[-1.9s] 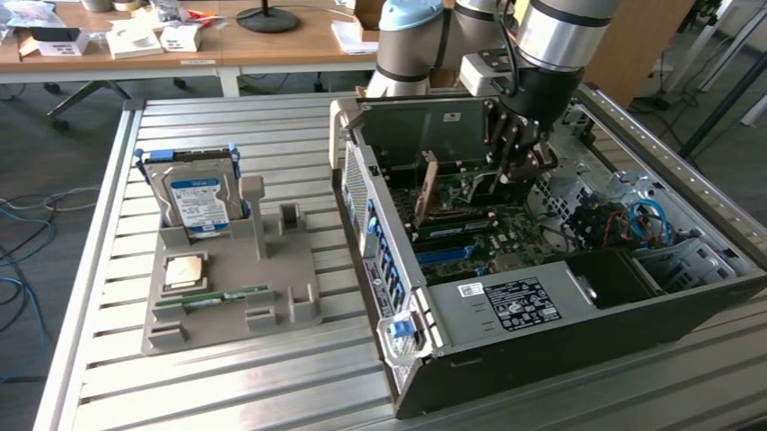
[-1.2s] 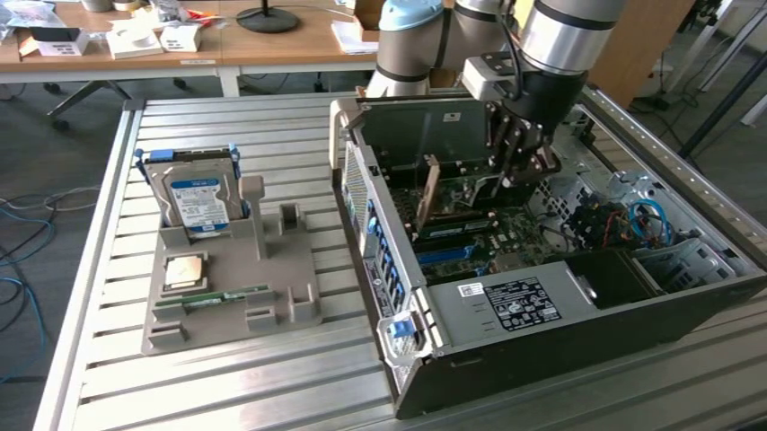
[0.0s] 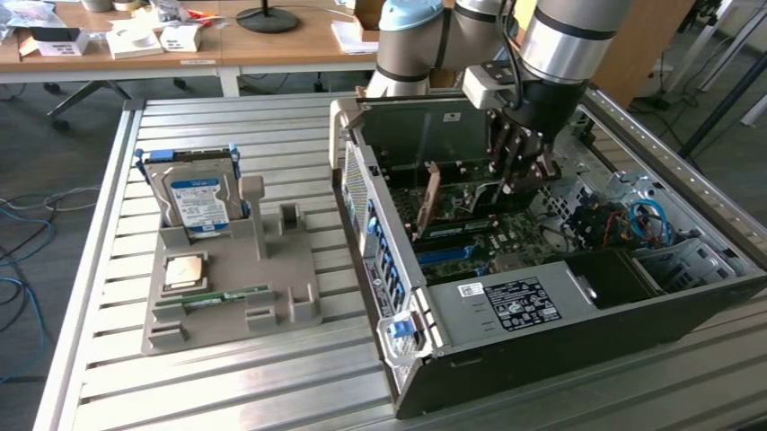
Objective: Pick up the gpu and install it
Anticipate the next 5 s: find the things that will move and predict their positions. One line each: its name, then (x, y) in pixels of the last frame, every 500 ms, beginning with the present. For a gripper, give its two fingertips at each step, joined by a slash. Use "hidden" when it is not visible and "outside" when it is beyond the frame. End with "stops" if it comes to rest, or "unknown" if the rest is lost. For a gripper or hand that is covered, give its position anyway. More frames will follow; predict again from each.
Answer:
graphics card with metal bracket: (472, 200) (472, 201) (470, 205) (469, 208) (468, 211) (467, 214) (466, 216) (465, 218) stops
gripper: (494, 191)/(500, 200) (494, 191)/(500, 200) (492, 195)/(498, 204) (491, 198)/(497, 207) (490, 201)/(495, 210) (489, 204)/(494, 213) (488, 206)/(493, 215) (487, 208)/(492, 218) stops

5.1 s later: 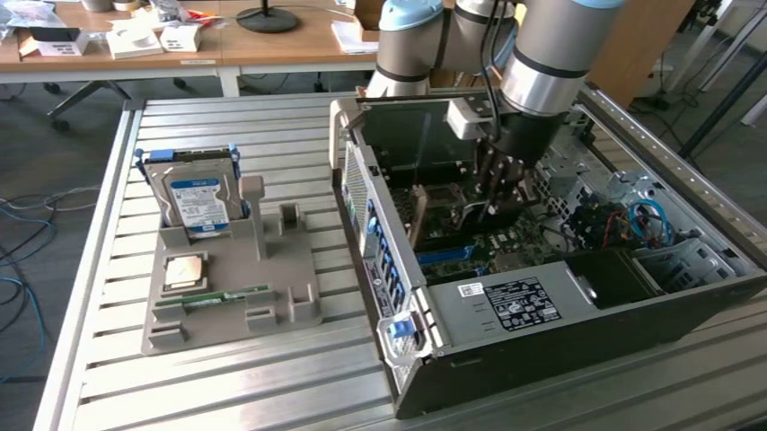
gripper: (481, 210)/(486, 219) (479, 211)/(484, 220) (478, 213)/(483, 222) (477, 216)/(482, 225) (475, 216)/(481, 225) (472, 217)/(477, 226) stops

